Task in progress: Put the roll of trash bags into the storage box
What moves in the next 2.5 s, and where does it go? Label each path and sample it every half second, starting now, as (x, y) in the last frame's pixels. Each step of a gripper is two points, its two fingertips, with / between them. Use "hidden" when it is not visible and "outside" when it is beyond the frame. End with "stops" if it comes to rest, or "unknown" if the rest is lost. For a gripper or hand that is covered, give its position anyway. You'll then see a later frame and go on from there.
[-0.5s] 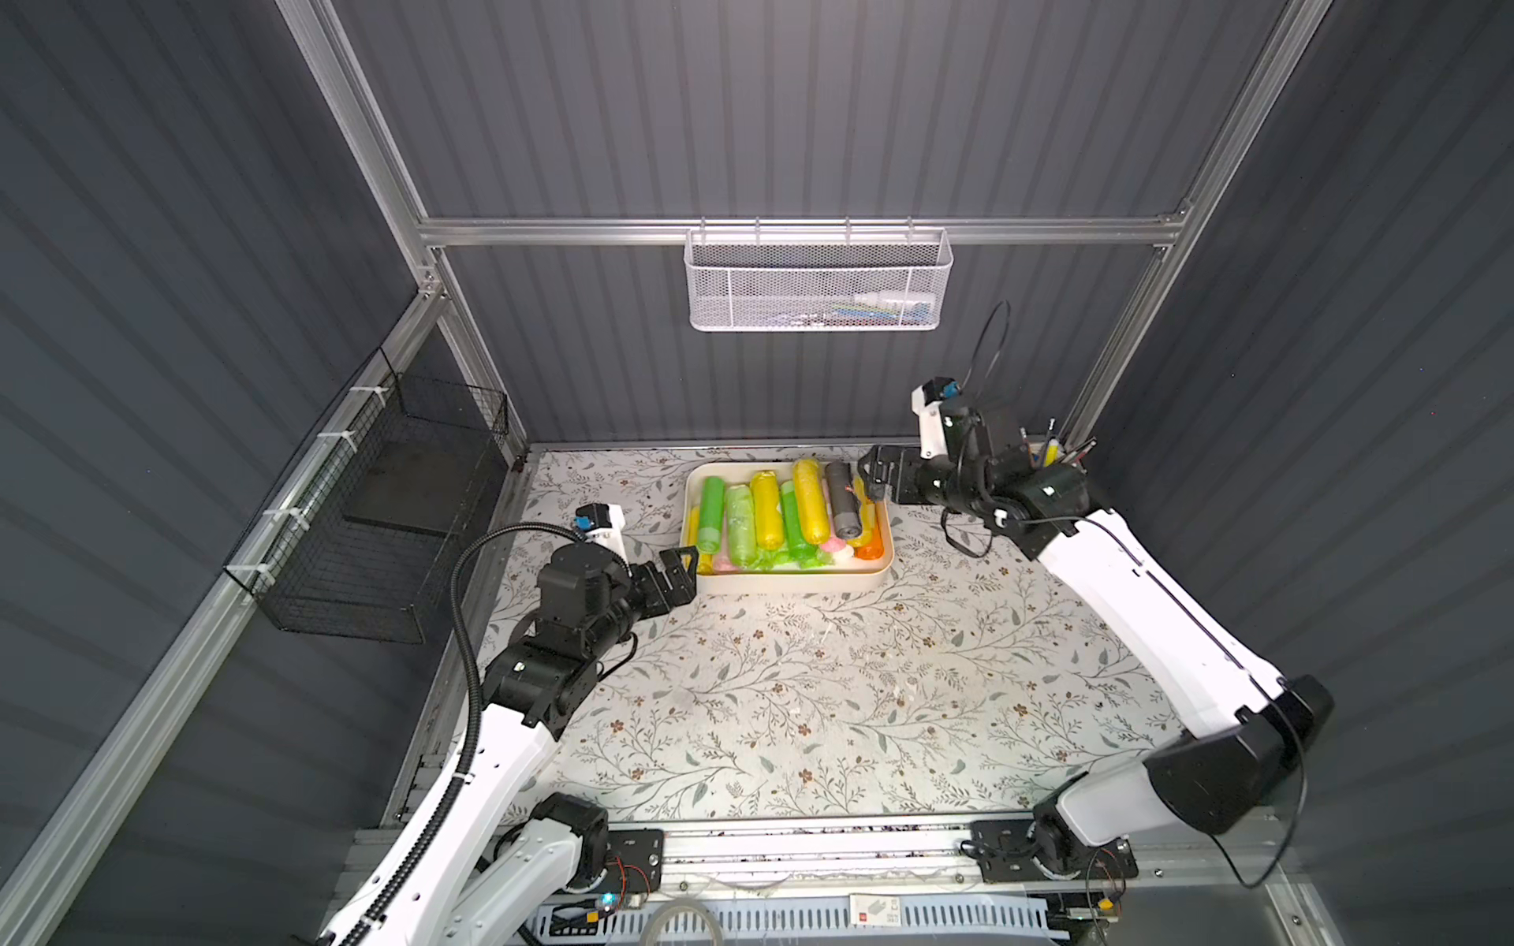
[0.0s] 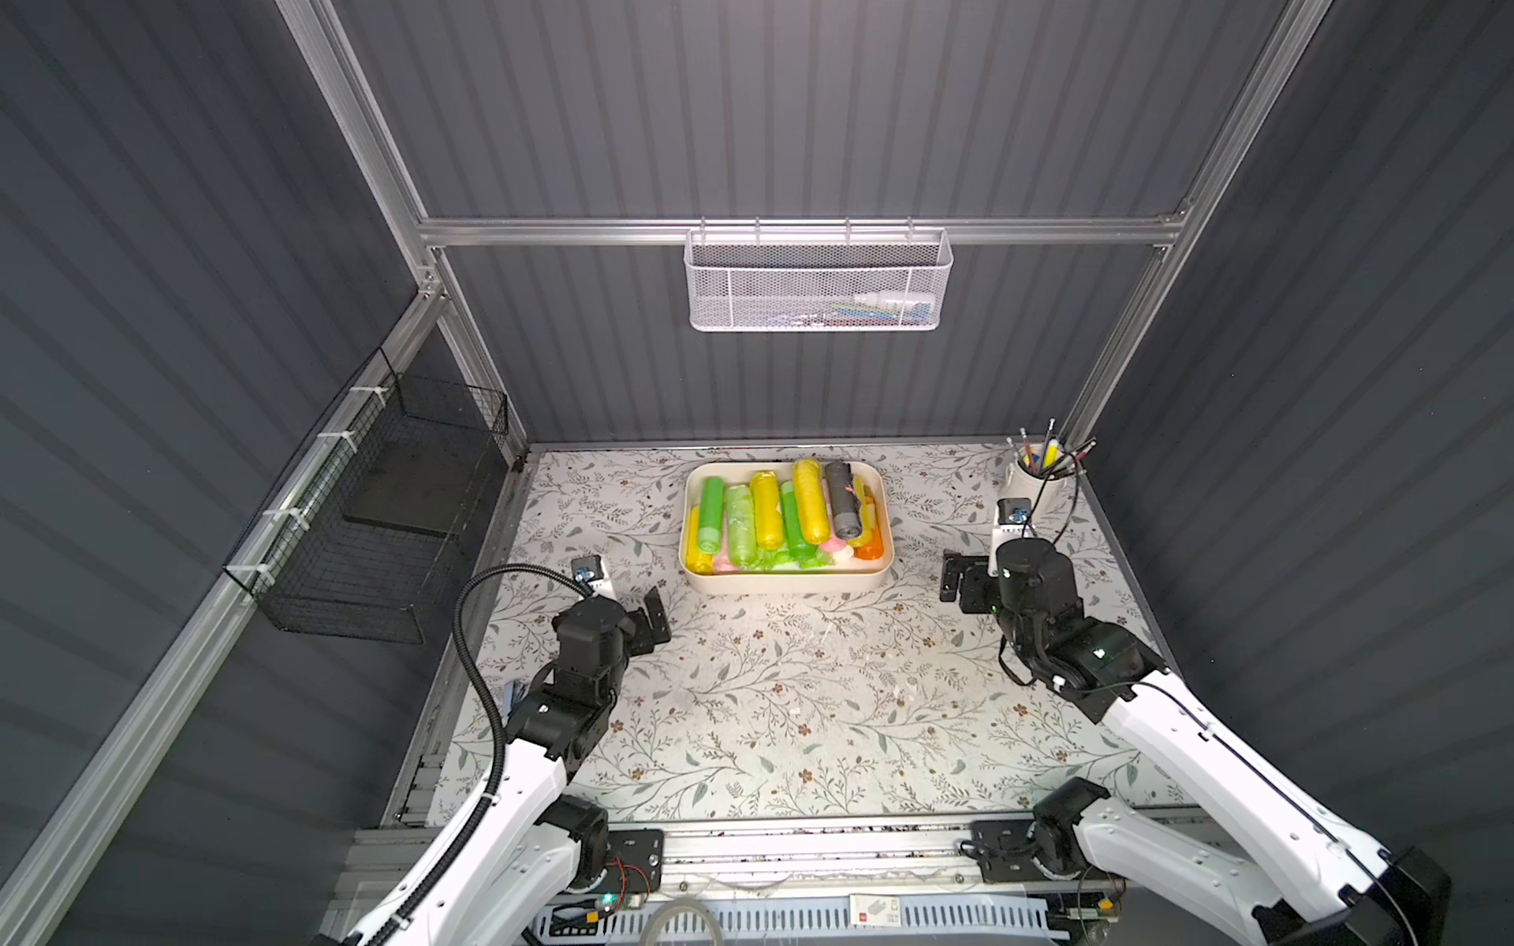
left gripper: (646, 591)/(665, 622) (570, 617)/(643, 608) (598, 594)/(667, 594) (584, 556)/(640, 562) (602, 550)/(643, 564) (613, 553)/(648, 570)
right gripper: (942, 594)/(946, 556) (982, 589)/(1069, 598) (1005, 572)/(1083, 594) (1011, 553)/(1076, 571) (1006, 551)/(1061, 560) (1003, 553)/(1055, 558)

